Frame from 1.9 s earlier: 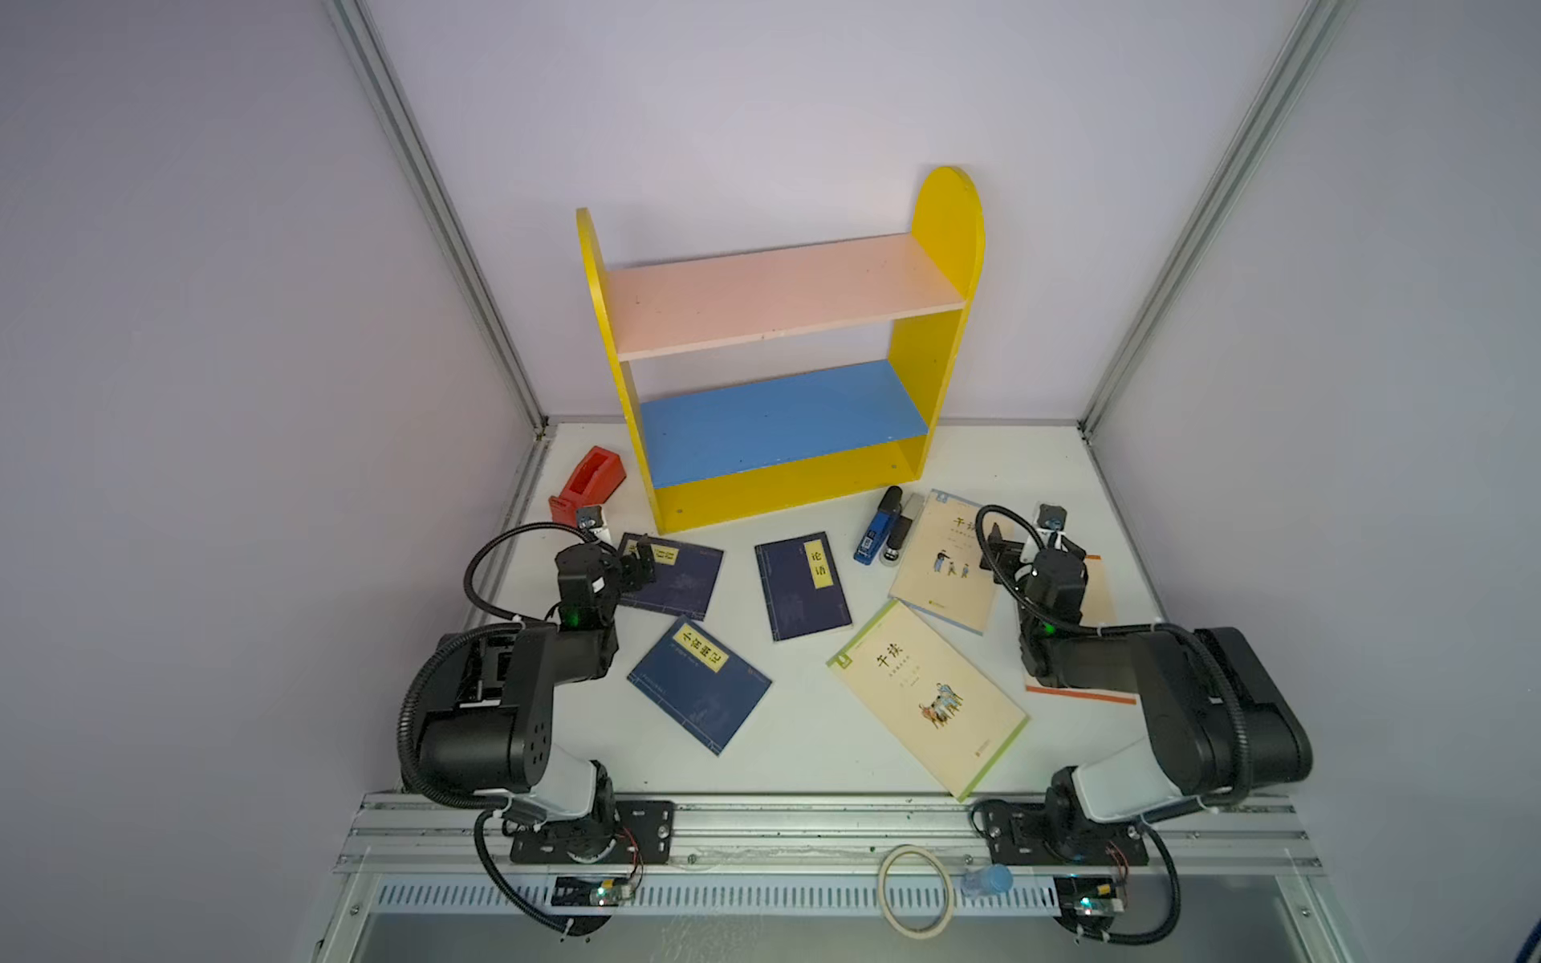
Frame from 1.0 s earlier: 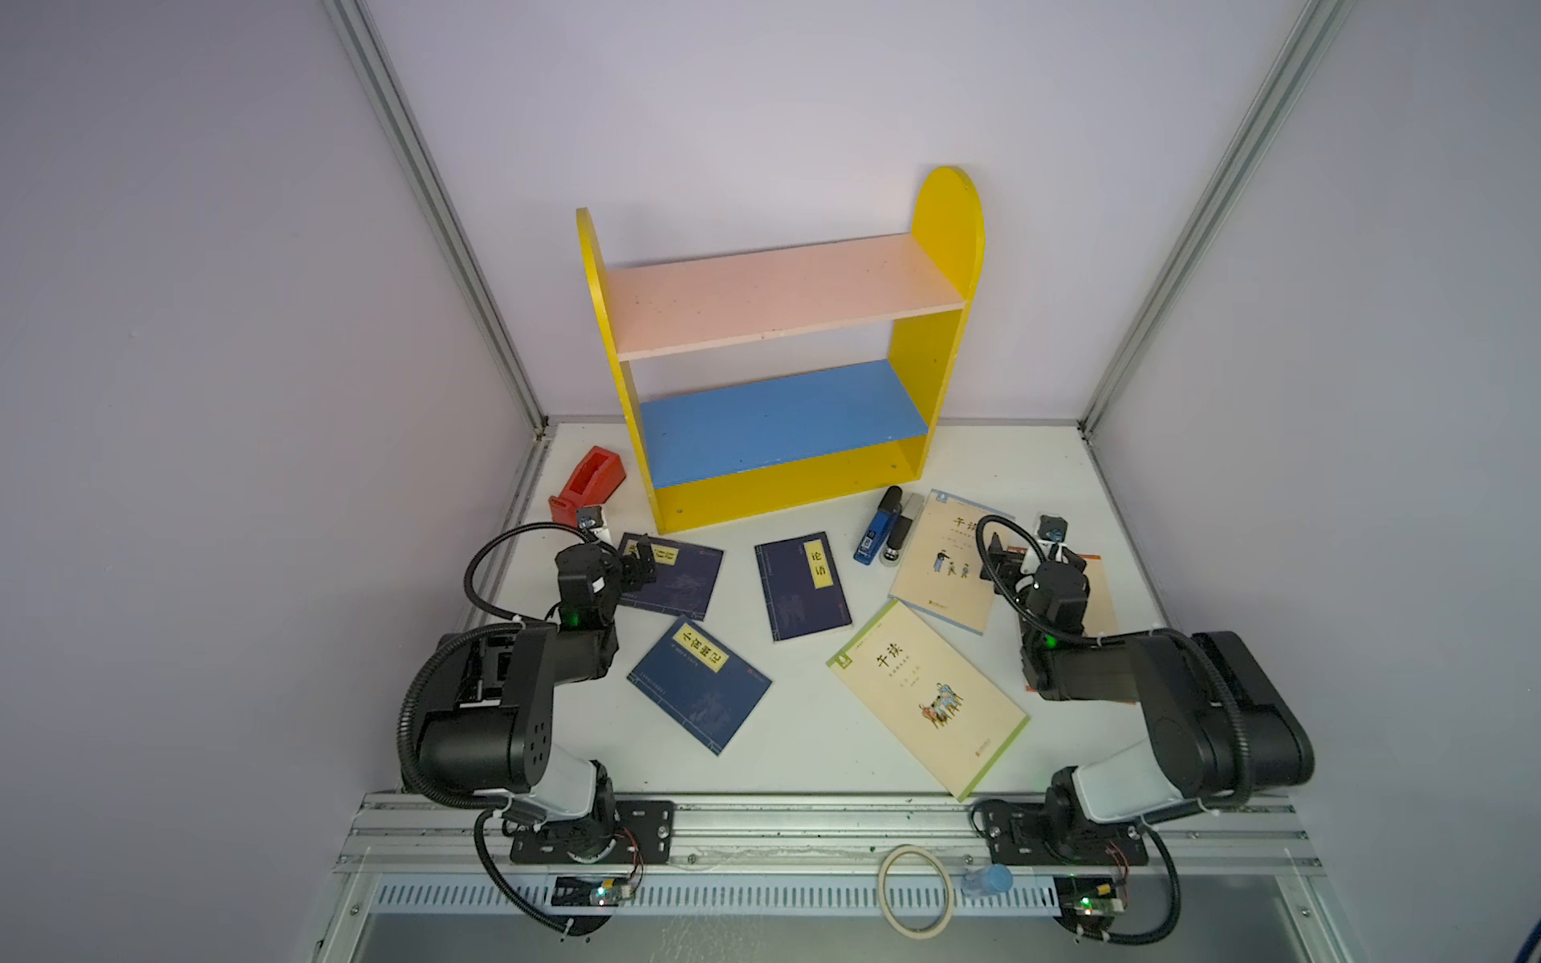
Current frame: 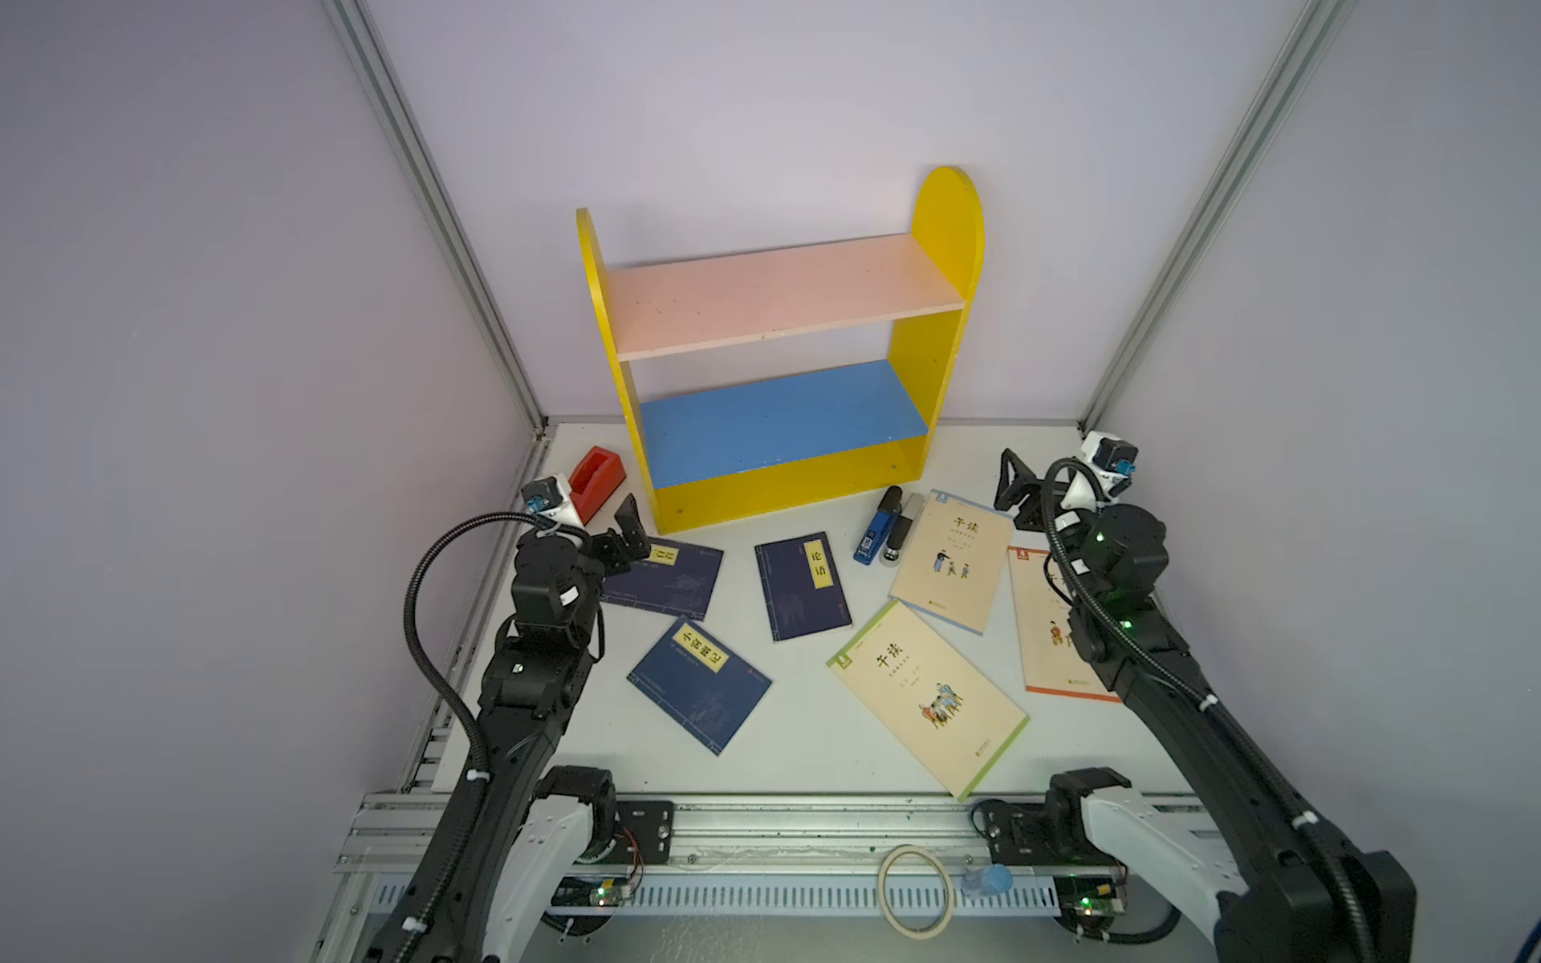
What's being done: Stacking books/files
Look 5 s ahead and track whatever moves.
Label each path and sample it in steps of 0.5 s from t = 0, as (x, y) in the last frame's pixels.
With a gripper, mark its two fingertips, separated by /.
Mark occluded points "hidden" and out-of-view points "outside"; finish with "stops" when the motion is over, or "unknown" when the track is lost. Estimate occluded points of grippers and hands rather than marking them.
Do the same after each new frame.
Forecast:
robot's left gripper: (562, 514)/(630, 498) (558, 583)/(615, 550) (561, 593)/(617, 562) (582, 580)/(634, 553) (583, 579)/(635, 554) (584, 582)/(635, 557) (584, 583)/(634, 557) (588, 586)/(637, 560) (598, 591)/(641, 558) (593, 605)/(626, 564) (599, 637)/(628, 585)
robot's right gripper: (1007, 452)/(1069, 461) (994, 447)/(1051, 453) (960, 399)/(1013, 394) (922, 383)/(960, 372) (925, 369)/(945, 363) (929, 362)/(942, 358) (934, 359)/(941, 357) (944, 388)/(952, 386) (947, 399)/(955, 398) (945, 404)/(953, 403) (945, 417)/(968, 415)

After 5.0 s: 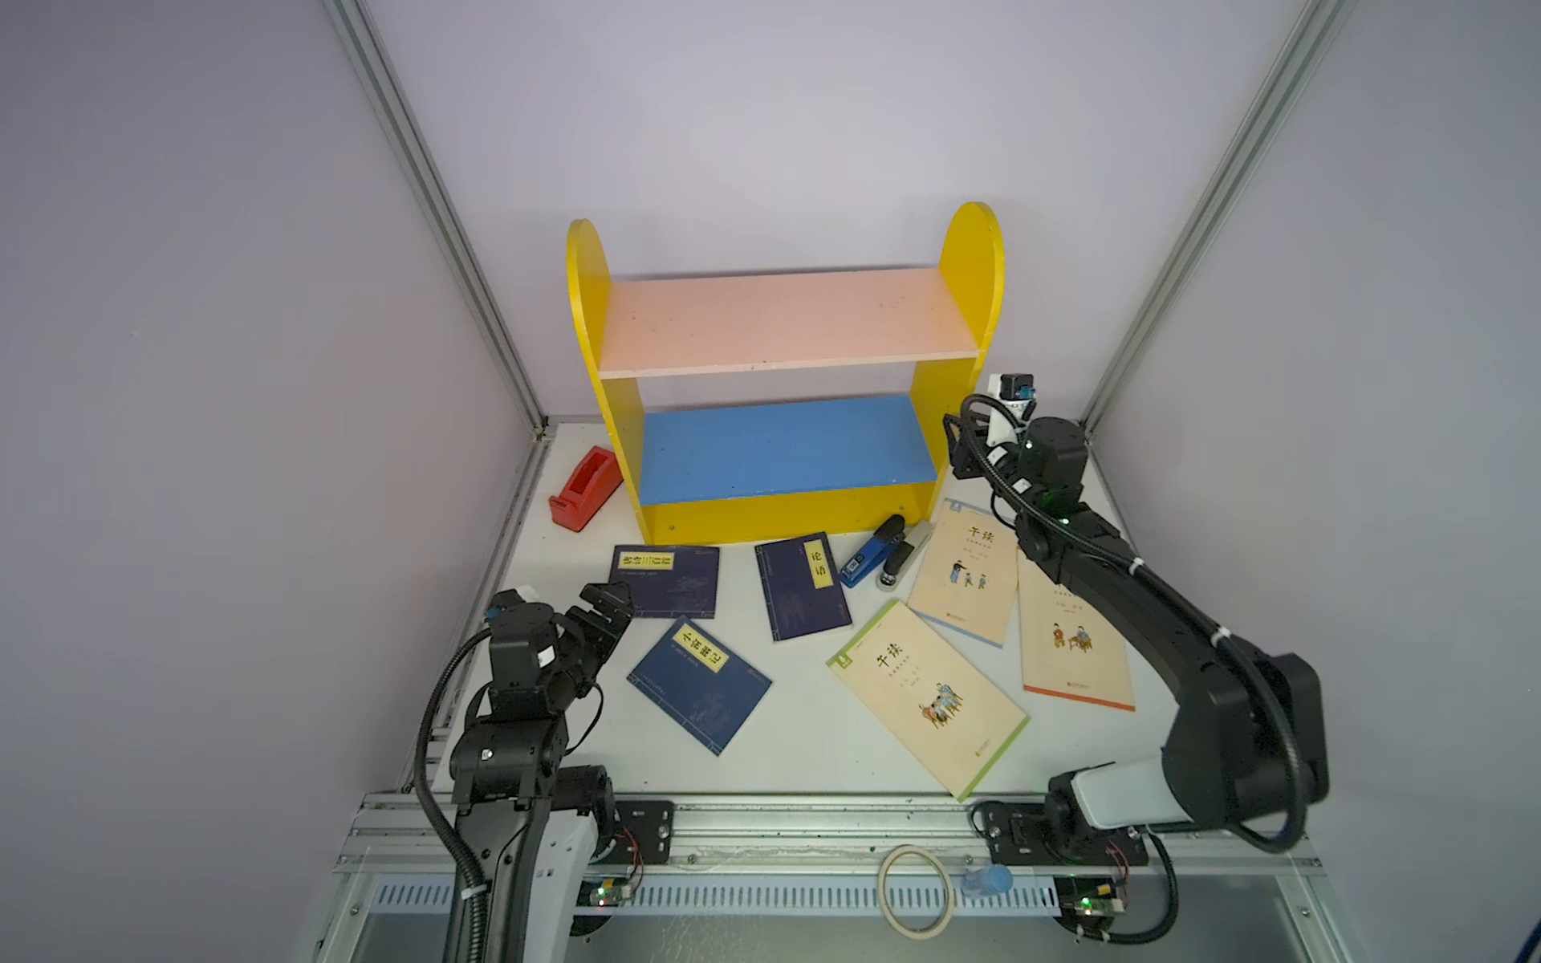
blue book with yellow label: (701, 684) (701, 684) (701, 684) (711, 679) (717, 676) (716, 675) (716, 675) (717, 672) (716, 658) (694, 626) (697, 602)
robot's left gripper: (599, 637)/(628, 585) (625, 712)/(654, 658) (652, 742)/(688, 691) (664, 719)/(709, 672) (672, 710)/(714, 663) (677, 707)/(716, 660) (684, 708)/(721, 665) (699, 700)/(734, 659) (713, 677)/(716, 673) (688, 641)/(690, 637) (706, 610)/(709, 606)
robot's right gripper: (945, 417)/(968, 415) (903, 544)/(918, 542) (788, 635)/(803, 628) (736, 638)/(755, 631) (728, 647)/(744, 642) (742, 661)/(751, 659) (744, 659)/(748, 658) (744, 662)/(747, 661) (744, 652)/(769, 647) (797, 590)/(821, 601) (820, 592)/(833, 605)

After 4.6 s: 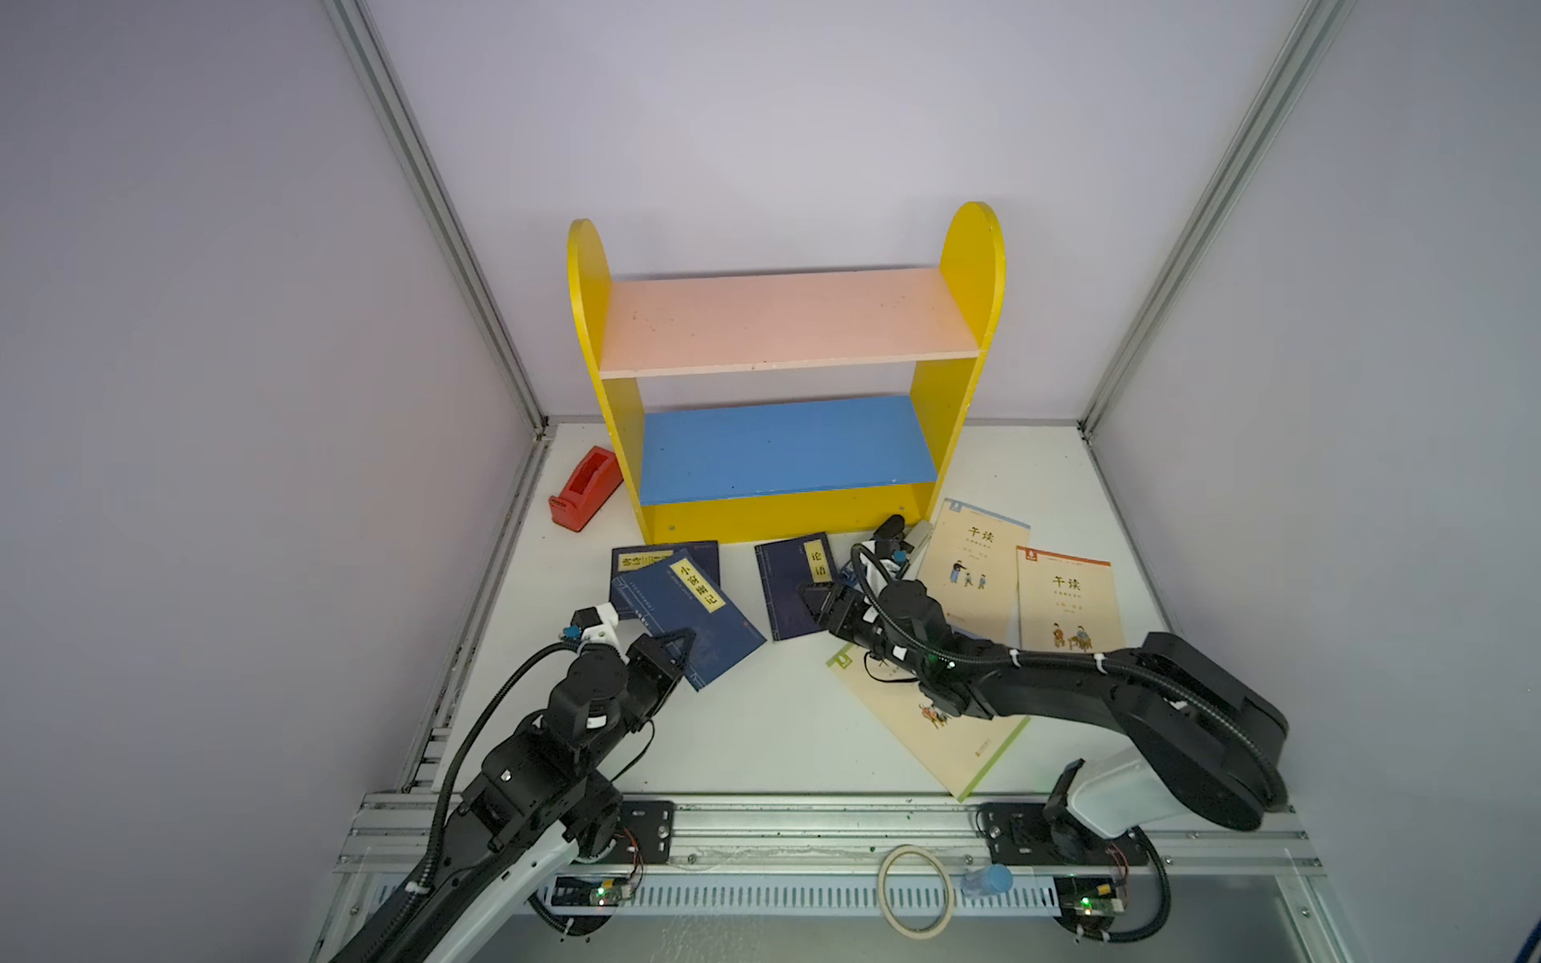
blue book with yellow label: (689, 619) (699, 597) (709, 576) (729, 564) (748, 566) (745, 568) (744, 568) (750, 570) (740, 575) (726, 581) (714, 584)
robot's left gripper: (690, 637)/(692, 633) (713, 604)/(715, 600) (721, 590)/(722, 586) (733, 584)/(735, 580) (752, 592)/(754, 589) (747, 590)/(748, 587) (747, 588)/(749, 585) (715, 586)/(721, 566) (692, 582)/(696, 561) (696, 577)/(696, 573) (676, 584)/(676, 581)
robot's right gripper: (798, 589)/(821, 599) (827, 591)/(838, 605) (802, 617)/(811, 629) (780, 625)/(787, 636) (769, 625)/(771, 631) (764, 641)/(764, 646) (762, 640)/(762, 641) (772, 640)/(772, 641) (770, 647)/(770, 648) (762, 652)/(763, 653) (766, 628)/(770, 633)

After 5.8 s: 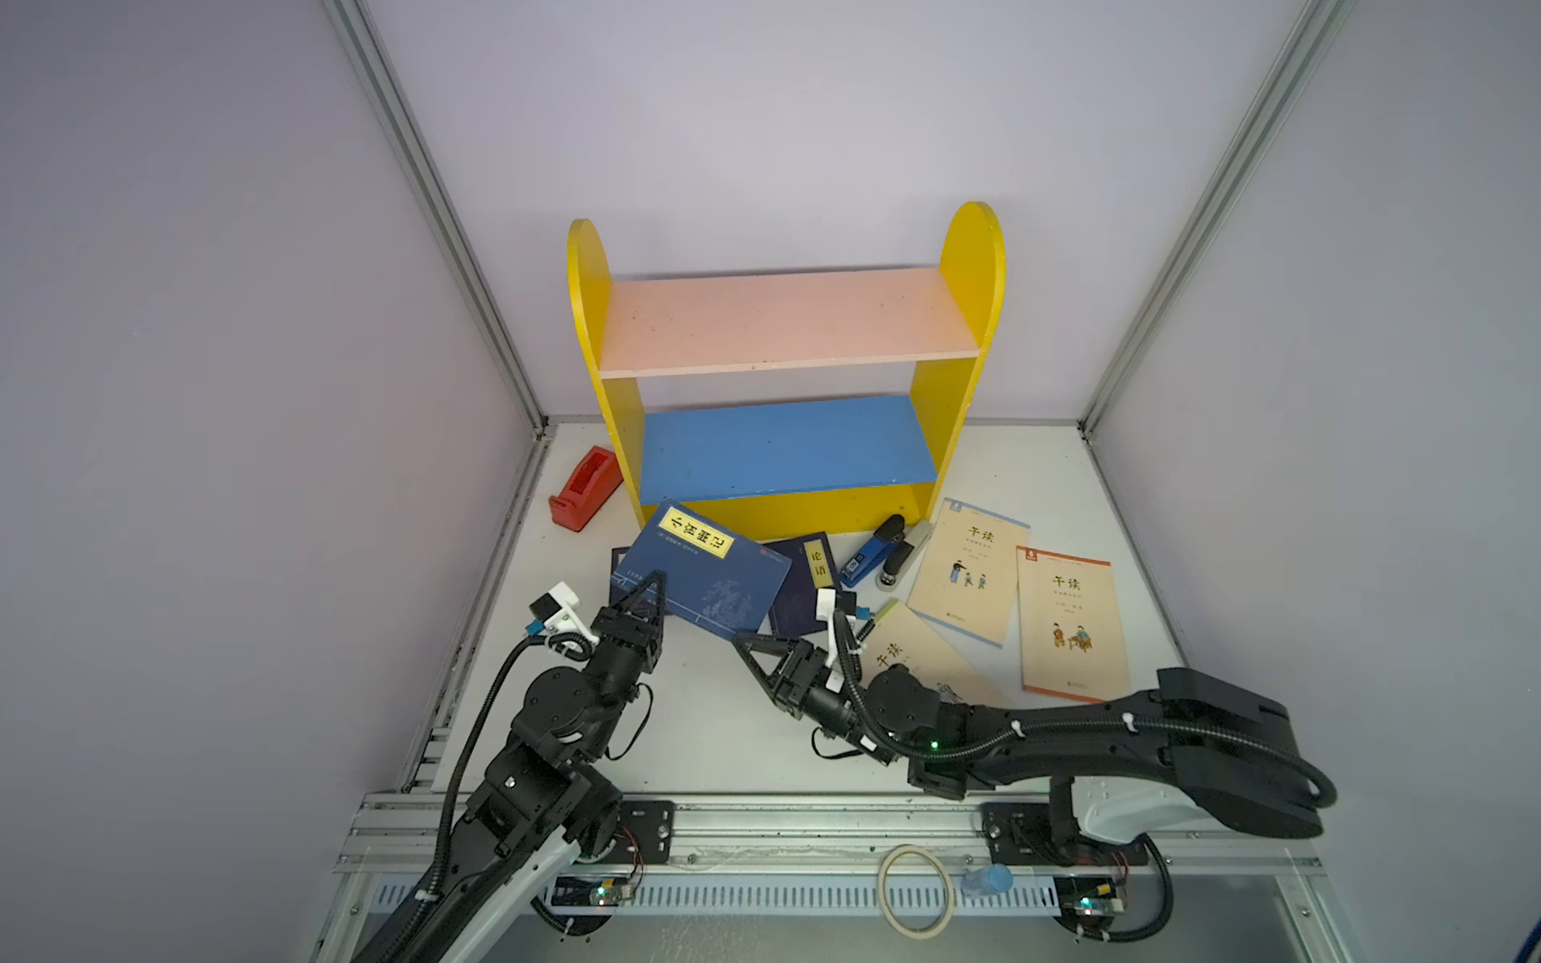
blue book with yellow label: (701, 573) (693, 575) (684, 578) (702, 570) (732, 557) (718, 531) (720, 519) (726, 512) (717, 510) stops
robot's left gripper: (662, 577)/(662, 574) (656, 583)/(656, 580) (647, 587)/(646, 584) (631, 612)/(628, 585) (613, 608)/(635, 560) (590, 601)/(624, 557) stops
robot's right gripper: (736, 636)/(740, 646) (715, 619)/(717, 628) (717, 623)/(717, 627) (729, 615)/(729, 617) (764, 584)/(766, 586) (738, 546)/(740, 548) (747, 527)/(749, 529) (755, 530)/(756, 532) (747, 524)/(748, 526) stops

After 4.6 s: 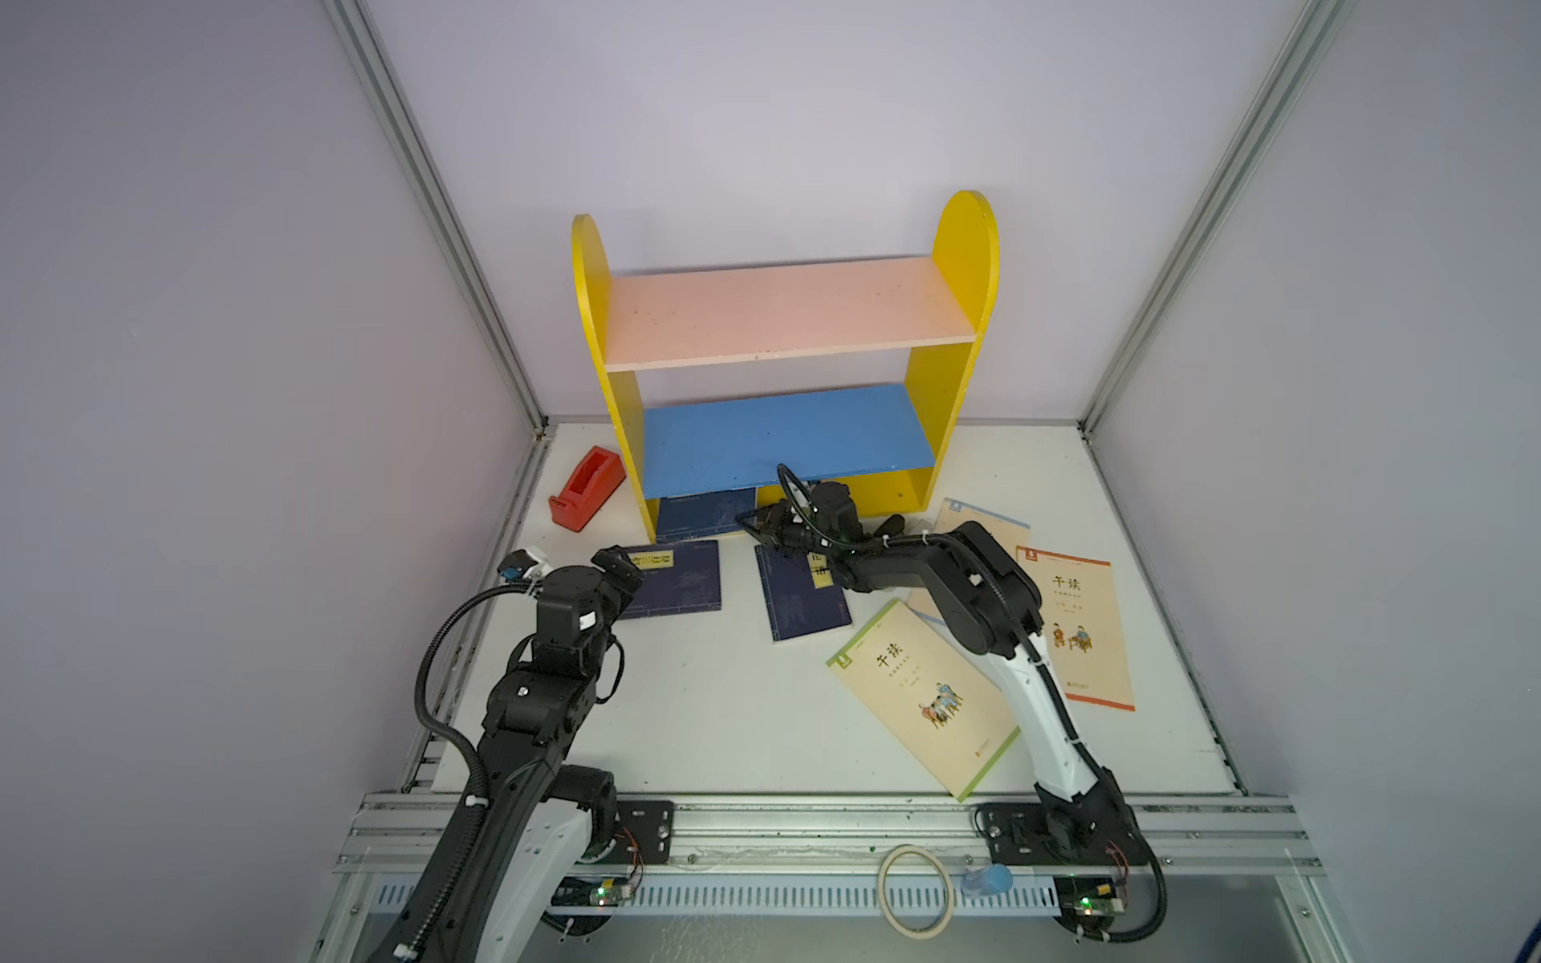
robot's right gripper: (737, 516)/(739, 518) (746, 515)/(755, 523) (764, 532)/(775, 540) (749, 539)/(757, 546) (740, 526)/(747, 532) (723, 526)/(731, 531) (710, 525)/(717, 530) (712, 526)/(722, 532) (764, 513)/(774, 521) (758, 507)/(766, 514) (741, 507)/(749, 514)

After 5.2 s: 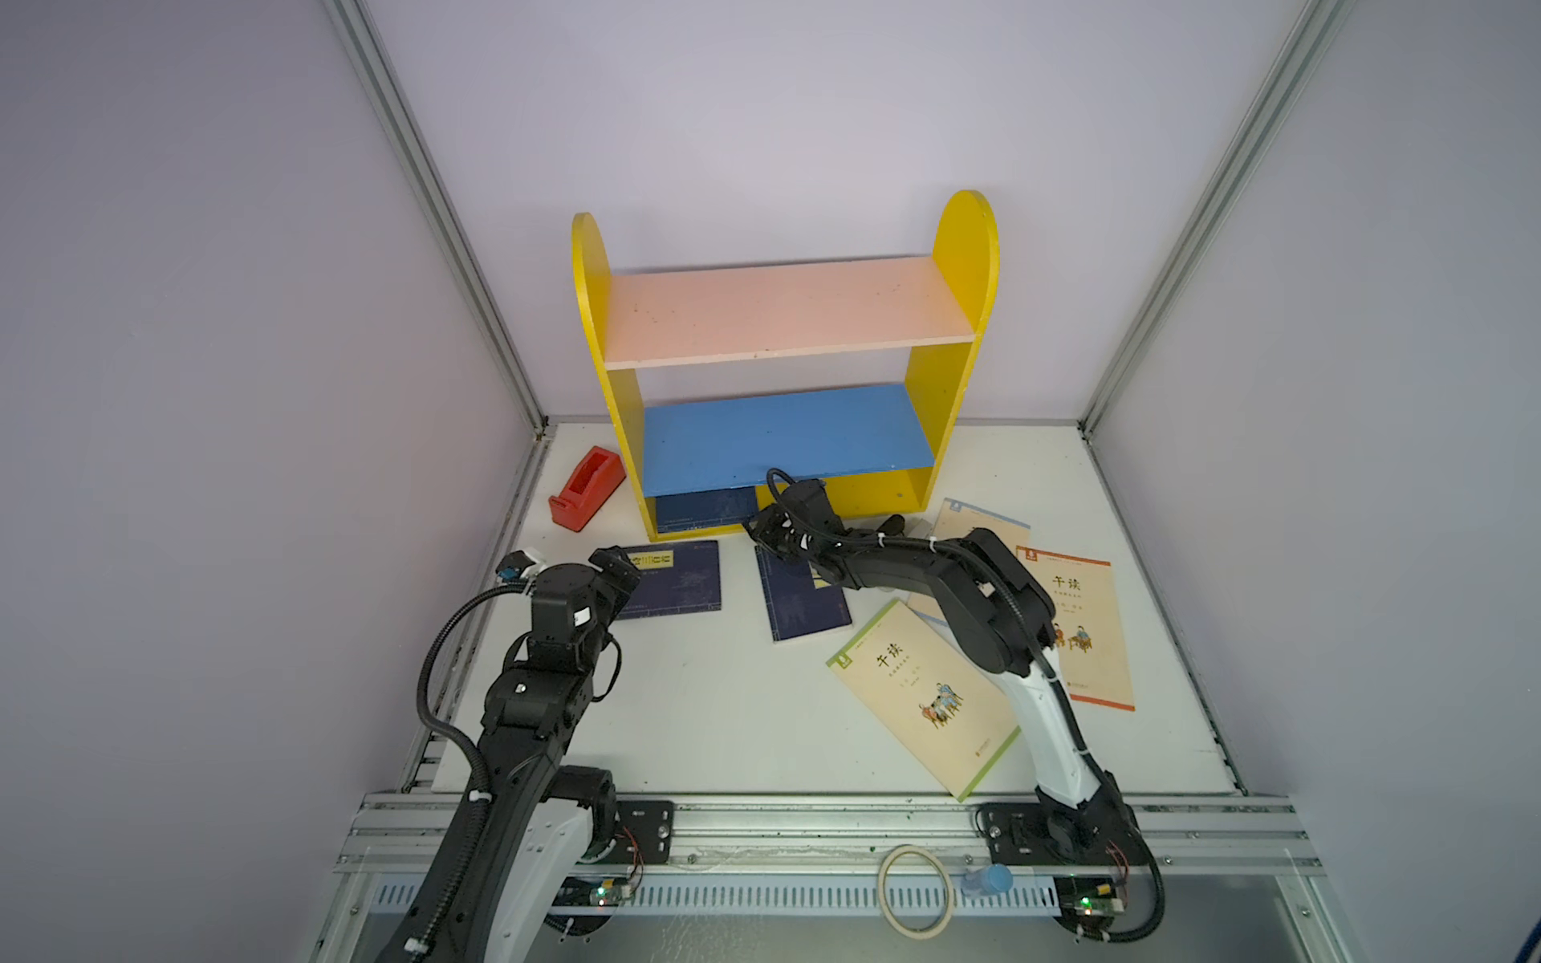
navy book with long yellow label: (665, 578) (665, 578) (665, 578) (665, 578) (668, 579) (672, 580) (693, 606) (709, 633) stops
robot's left gripper: (585, 595)/(619, 551) (593, 603)/(625, 555) (573, 632)/(600, 577) (579, 621)/(614, 571) (584, 621)/(622, 575) (604, 612)/(644, 570) (633, 627)/(672, 586) (651, 669)/(689, 625) (634, 677)/(673, 629) (647, 658)/(688, 621) (647, 664)/(686, 629)
robot's right gripper: (744, 518)/(755, 527) (758, 563)/(774, 569) (724, 600)/(743, 604) (707, 597)/(733, 601) (703, 587)/(729, 590) (699, 589)/(716, 592) (731, 627)/(745, 630) (758, 659)/(772, 663) (766, 654)/(784, 661) (751, 656)/(768, 664) (761, 654)/(762, 654)

